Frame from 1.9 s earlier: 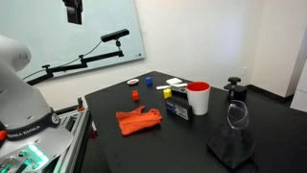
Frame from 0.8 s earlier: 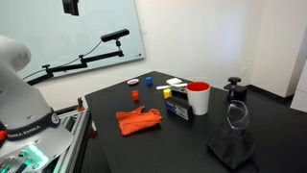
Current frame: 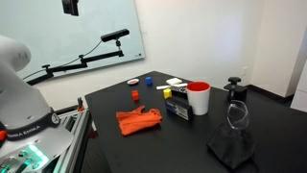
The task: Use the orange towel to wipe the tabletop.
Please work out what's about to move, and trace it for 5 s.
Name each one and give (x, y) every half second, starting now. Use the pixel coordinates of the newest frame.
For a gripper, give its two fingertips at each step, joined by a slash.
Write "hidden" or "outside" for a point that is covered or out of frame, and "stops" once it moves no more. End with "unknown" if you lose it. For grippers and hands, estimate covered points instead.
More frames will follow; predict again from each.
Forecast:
gripper: (69, 14)/(75, 16) (69, 14)/(75, 16) (69, 14)/(75, 16) (69, 14)/(75, 16) (69, 14)/(75, 16) (69, 14)/(75, 16) (69, 14)/(75, 16) (75, 17)/(80, 18) (116, 18)/(119, 18) (117, 21)/(119, 21) (139, 38)/(139, 35)

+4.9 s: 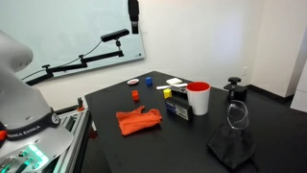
orange towel: (139, 121) (139, 121) (139, 121) (139, 121) (139, 121) (139, 121) (139, 121) (139, 121) (139, 120) (146, 117) (160, 115)
gripper: (136, 34)/(136, 31) (146, 71)/(146, 64) (148, 79)/(147, 71) (155, 105)/(153, 95) (148, 116)/(149, 105) (142, 123)/(143, 112) (146, 123)/(146, 112) (147, 124)/(146, 114) (147, 123)/(147, 119) (150, 120)/(150, 118) (168, 113)/(168, 112)

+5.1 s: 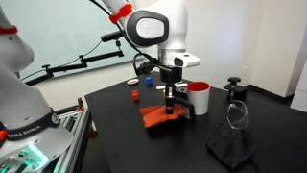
orange towel: (162, 115) (168, 120) (168, 122) (162, 122) (145, 123) (142, 124) (148, 125) (157, 125) (151, 125) (140, 125) (135, 128)
gripper: (170, 114)/(170, 113) (177, 123)/(177, 122) (175, 128)/(175, 126) (172, 127)/(172, 126) (155, 124)/(154, 124) (149, 124)/(149, 123) (166, 126)/(166, 125) (169, 130)/(169, 129) (160, 125)/(159, 125) (151, 126)/(150, 125) (145, 129)/(144, 128)

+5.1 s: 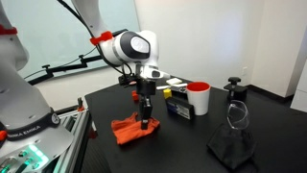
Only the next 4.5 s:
orange towel: (134, 129) (143, 129) (145, 123) (147, 119) (147, 121) (147, 123) (146, 122) (143, 121) stops
gripper: (145, 129)/(144, 129) (153, 130)/(152, 129) (159, 123)/(159, 122) (154, 119)/(154, 119) (149, 124)/(149, 123) (154, 129)/(153, 128) (156, 122)/(156, 122) (153, 121)/(152, 119) (144, 99)/(141, 95) (139, 83)/(134, 82)

